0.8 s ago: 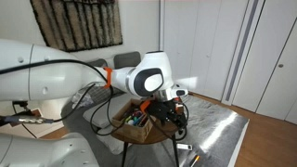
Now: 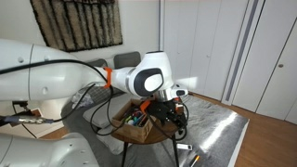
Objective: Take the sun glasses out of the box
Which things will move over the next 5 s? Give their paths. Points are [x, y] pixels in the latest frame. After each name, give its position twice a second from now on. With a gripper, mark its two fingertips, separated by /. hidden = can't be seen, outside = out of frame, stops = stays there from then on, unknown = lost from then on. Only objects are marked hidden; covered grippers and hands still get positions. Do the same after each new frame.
dark sunglasses: [142, 110] [142, 110] [142, 110] [142, 110] [142, 110] [142, 110] [142, 109] [143, 107] [144, 104] [144, 100] [144, 96]
gripper: [181, 133]/[165, 126] [177, 127]/[162, 120] [149, 102]/[141, 94] [144, 111]/[140, 101] [144, 111]/[140, 102] [141, 111]/[139, 103] [141, 109]/[142, 103] [142, 109]/[142, 106] [148, 112]/[149, 106] [149, 109]/[149, 107] [148, 100]/[148, 100]

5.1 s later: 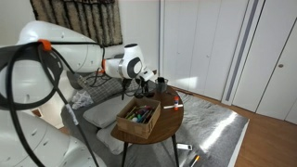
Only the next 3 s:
dark sunglasses: [144, 95] [158, 92] [166, 88] [167, 89] [166, 91] stops
gripper: [148, 96]/[148, 96] [161, 92]/[161, 92] [172, 90]/[172, 89] [169, 89]/[169, 89] [168, 95]/[168, 95] [169, 100]/[169, 99] [173, 97]/[171, 95]

